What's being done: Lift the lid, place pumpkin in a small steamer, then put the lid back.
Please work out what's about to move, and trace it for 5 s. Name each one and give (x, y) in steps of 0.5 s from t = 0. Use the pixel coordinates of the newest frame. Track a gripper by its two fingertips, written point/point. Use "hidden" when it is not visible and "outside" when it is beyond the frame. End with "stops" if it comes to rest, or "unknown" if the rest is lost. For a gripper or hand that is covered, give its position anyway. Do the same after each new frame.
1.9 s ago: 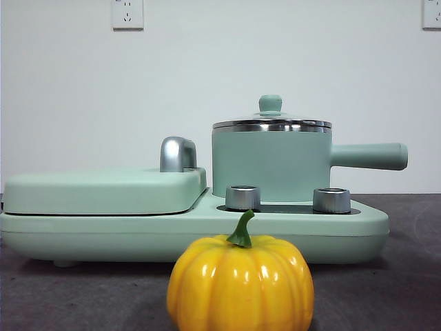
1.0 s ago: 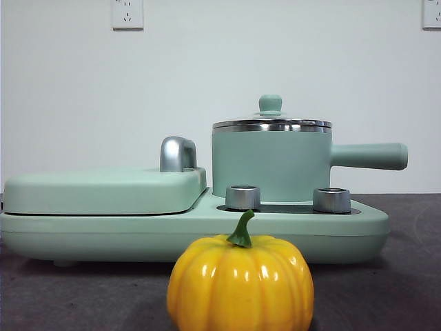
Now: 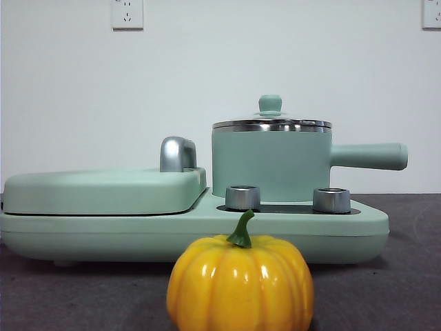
glass lid with green knob: (271, 117) (271, 117) (271, 117) (271, 117) (271, 117) (271, 117) (271, 117) (271, 117) (272, 117) (273, 105) (228, 82)
left gripper: outside outside (36, 16)/(67, 0) (132, 46)/(167, 2) (217, 59)/(254, 29) (253, 85)/(292, 69) (258, 107)/(298, 96) (260, 111)/(292, 103) (266, 108)/(286, 105) (267, 91)/(286, 88) (222, 68)/(241, 64)

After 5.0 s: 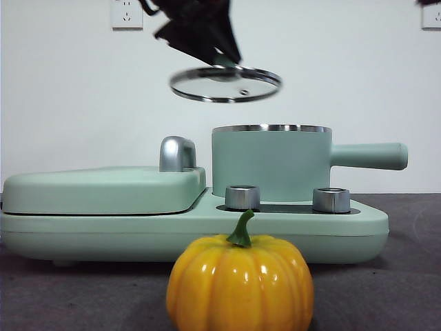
glass lid with green knob: (226, 81) (159, 61) (136, 63) (135, 63) (134, 63) (134, 63) (131, 63) (123, 64) stops
yellow toy pumpkin: (240, 285) (240, 285) (240, 285) (240, 285) (240, 285) (237, 288) (233, 223) (229, 109) (269, 59) (266, 121) (268, 144)
left gripper: (220, 67)/(239, 63) (152, 46)/(173, 44) (129, 47)/(151, 47) (128, 47)/(149, 46) (127, 47)/(149, 46) (127, 47)/(149, 46) (124, 47)/(145, 47) (116, 49)/(138, 48) stops
right gripper: (372, 0)/(418, 3) (213, 40)/(291, 120) (182, 167)/(286, 198) (177, 264)/(295, 262) (167, 294)/(294, 278) (165, 320)/(289, 286) (169, 244)/(285, 222) (180, 117)/(275, 116) (235, 60)/(298, 70) (236, 125)/(292, 126) (239, 147)/(292, 148)

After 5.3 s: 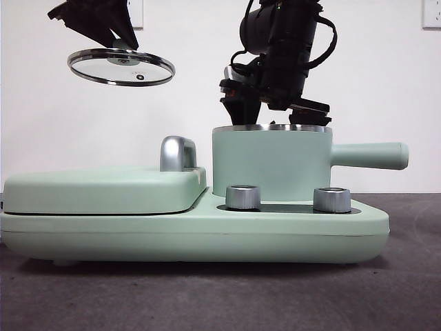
glass lid with green knob: (121, 66) (121, 66) (121, 66) (121, 66) (121, 66) (128, 65) (169, 57) (222, 50) (266, 87) (274, 108) (273, 116)
left gripper: (114, 50)/(136, 50) (114, 50)/(136, 50) (114, 50)/(136, 50) (114, 50)/(136, 50) (115, 50)/(137, 50) (121, 49)/(144, 48) (160, 39)/(183, 37) (212, 29)/(235, 26) (257, 70)/(280, 65) (267, 95)/(287, 92) (265, 106)/(286, 104)
right gripper: (240, 159)/(292, 159) (242, 164)/(293, 163) (239, 165)/(294, 163) (237, 158)/(294, 158) (238, 102)/(291, 111) outside outside outside outside outside outside

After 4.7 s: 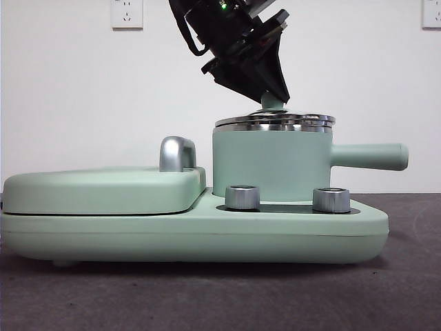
left gripper: (267, 105)/(287, 103) (265, 106)/(285, 104) (261, 108)/(286, 104) (230, 74)/(263, 56) outside outside outside outside outside outside outside

